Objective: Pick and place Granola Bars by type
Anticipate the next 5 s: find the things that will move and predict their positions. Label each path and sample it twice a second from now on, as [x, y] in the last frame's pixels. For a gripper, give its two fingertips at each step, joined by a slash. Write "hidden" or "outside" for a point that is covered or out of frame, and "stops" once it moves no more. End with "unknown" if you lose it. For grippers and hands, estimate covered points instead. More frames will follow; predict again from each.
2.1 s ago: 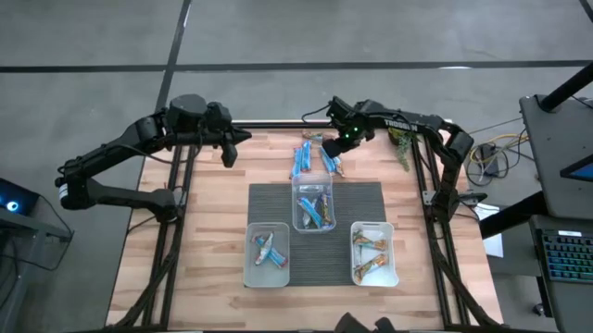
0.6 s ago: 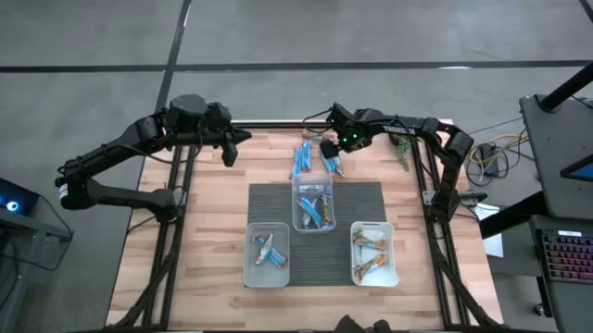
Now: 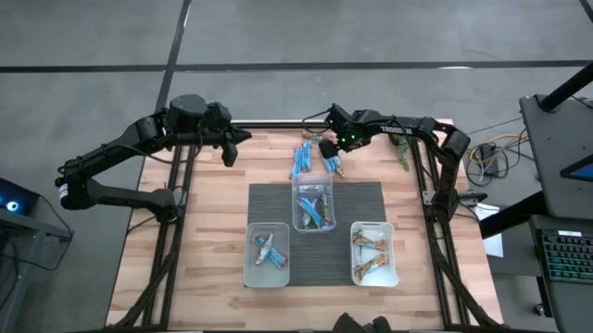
orange granola bar: [335, 162] [337, 161] [339, 161] [340, 162] [344, 161] [350, 156] [359, 158] [367, 187] [375, 217] [380, 231] [383, 241]
robot's right gripper: [330, 153]/[342, 150] [331, 161]/[343, 157] [333, 160]/[342, 157] [336, 160]/[341, 158] [338, 156]/[341, 155] [344, 148]/[346, 147] [353, 153]/[356, 152] [358, 183]/[359, 181] [368, 216]/[369, 213] [379, 240]/[378, 236] [375, 245]/[375, 241]

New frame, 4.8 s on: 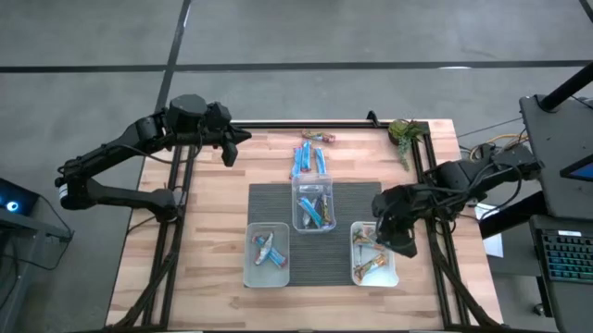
orange granola bar: [383, 239] [383, 244] [381, 247] [377, 248] [373, 249] stops
robot's left gripper: [251, 135]/[251, 135] [251, 135]/[251, 135] [251, 135]/[251, 135] [251, 135]/[251, 135] [251, 135]/[251, 135] [251, 135]/[251, 135] [251, 129]/[251, 129] stops
robot's right gripper: [378, 242]/[378, 239] [372, 249]/[372, 245] [371, 250]/[370, 246] [370, 252]/[369, 248] [369, 255]/[369, 248] [365, 249]/[364, 246] [363, 231]/[363, 231] [354, 182]/[354, 182] [355, 150]/[355, 150] [346, 144]/[346, 144] [332, 124]/[332, 124]

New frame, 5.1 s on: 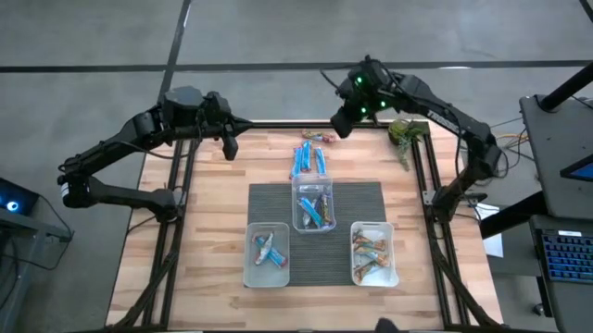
robot's left gripper: [253, 124]/[253, 125] [253, 123]/[253, 123] [246, 108]/[249, 111] [257, 96]/[266, 105] [275, 97]/[286, 102] [282, 124]/[294, 127] [290, 139]/[302, 144] [291, 142]/[303, 146] [291, 148]/[303, 152] [287, 153]/[300, 156] [287, 153]/[300, 156]
robot's right gripper: [332, 120]/[332, 120] [340, 113]/[340, 113] [340, 113]/[340, 113] [343, 111]/[343, 111] [343, 110]/[343, 110] [346, 112]/[346, 112] [353, 120]/[353, 120] [376, 123]/[376, 123] [397, 129]/[397, 129] stops

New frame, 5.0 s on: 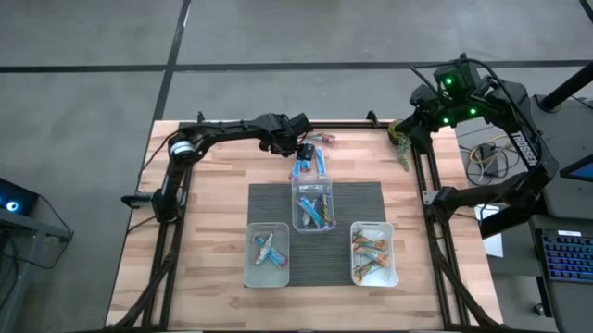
blue granola bar: [296, 163] [296, 163] [296, 163] [296, 163] [295, 163] [293, 161] [292, 154] [290, 147] [284, 158] [284, 203] [268, 249]
robot's left gripper: [288, 153]/[300, 156] [288, 154]/[300, 158] [289, 153]/[302, 156] [289, 158]/[301, 161] [288, 159]/[299, 163] [293, 161]/[298, 163] [295, 160]/[297, 161] [293, 145]/[295, 146] [286, 152]/[288, 153] [290, 196]/[292, 197] [280, 243]/[282, 245]

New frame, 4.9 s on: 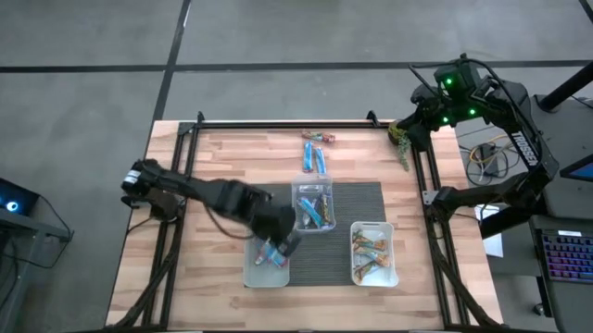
blue granola bar: [269, 245] [266, 255] [266, 256] [269, 261] [271, 264] stops
robot's left gripper: [283, 236]/[285, 238] [271, 249]/[274, 250] [269, 254]/[272, 254] [270, 255]/[272, 255] [268, 252]/[276, 252] [269, 253]/[277, 253] [275, 254]/[276, 254] [278, 255]/[279, 255] [291, 230]/[291, 230] [289, 206]/[289, 206] [291, 164]/[291, 164]

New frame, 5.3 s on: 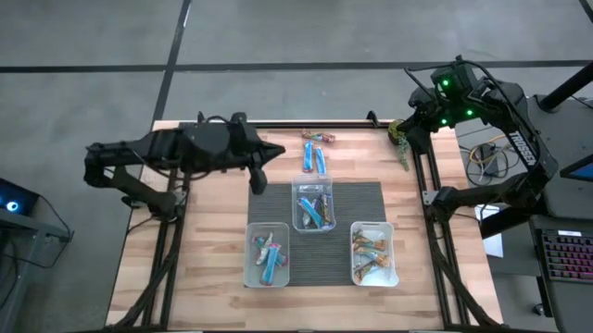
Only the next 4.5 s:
robot's left gripper: [284, 149]/[284, 149] [279, 140]/[279, 140] [275, 123]/[275, 123] [272, 118]/[272, 118] [271, 119]/[271, 119] stops
robot's right gripper: [397, 129]/[397, 129] [396, 129]/[396, 129] [391, 121]/[391, 121] [368, 113]/[368, 113] [355, 107]/[356, 106] [348, 112]/[355, 102] [346, 112]/[353, 100] [342, 116]/[348, 104] [332, 126]/[336, 115] [329, 137]/[333, 127]

